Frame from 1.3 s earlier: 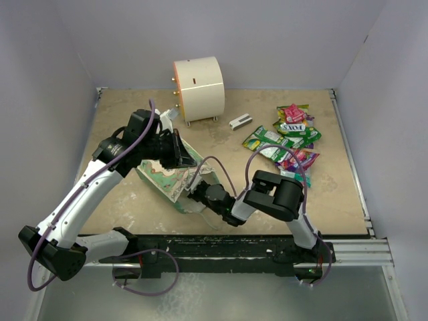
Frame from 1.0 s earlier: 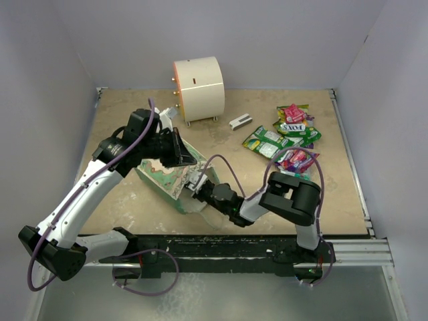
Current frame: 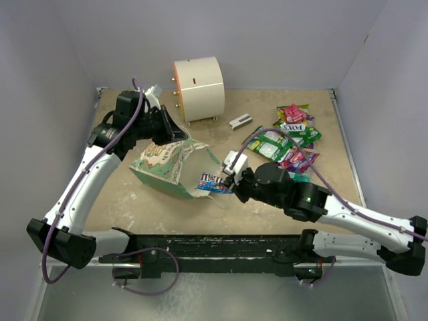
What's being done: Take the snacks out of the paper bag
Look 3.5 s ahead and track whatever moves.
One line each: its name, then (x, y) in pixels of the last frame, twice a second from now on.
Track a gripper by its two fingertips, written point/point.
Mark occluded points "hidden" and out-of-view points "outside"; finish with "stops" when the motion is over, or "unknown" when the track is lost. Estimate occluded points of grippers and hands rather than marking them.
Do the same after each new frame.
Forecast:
green paper bag: (175, 169) (187, 166) (202, 165) (211, 163) (208, 164) stops
blue M&M's packet: (215, 183) (243, 147) (272, 111) (281, 111) (287, 134) (286, 149) stops
robot's left gripper: (187, 136)/(187, 136) (197, 110)/(197, 110) (188, 134)/(188, 134) (172, 143)/(187, 136) (152, 146)/(174, 139) (137, 127)/(161, 121) (117, 114)/(144, 109) (70, 121)/(98, 116)
robot's right gripper: (224, 182)/(224, 182) (275, 115)/(275, 115) (286, 107)/(286, 107) (288, 113)/(288, 113) (294, 141)/(294, 141) (284, 140)/(305, 151) (309, 112)/(338, 118) (336, 116)/(367, 124)

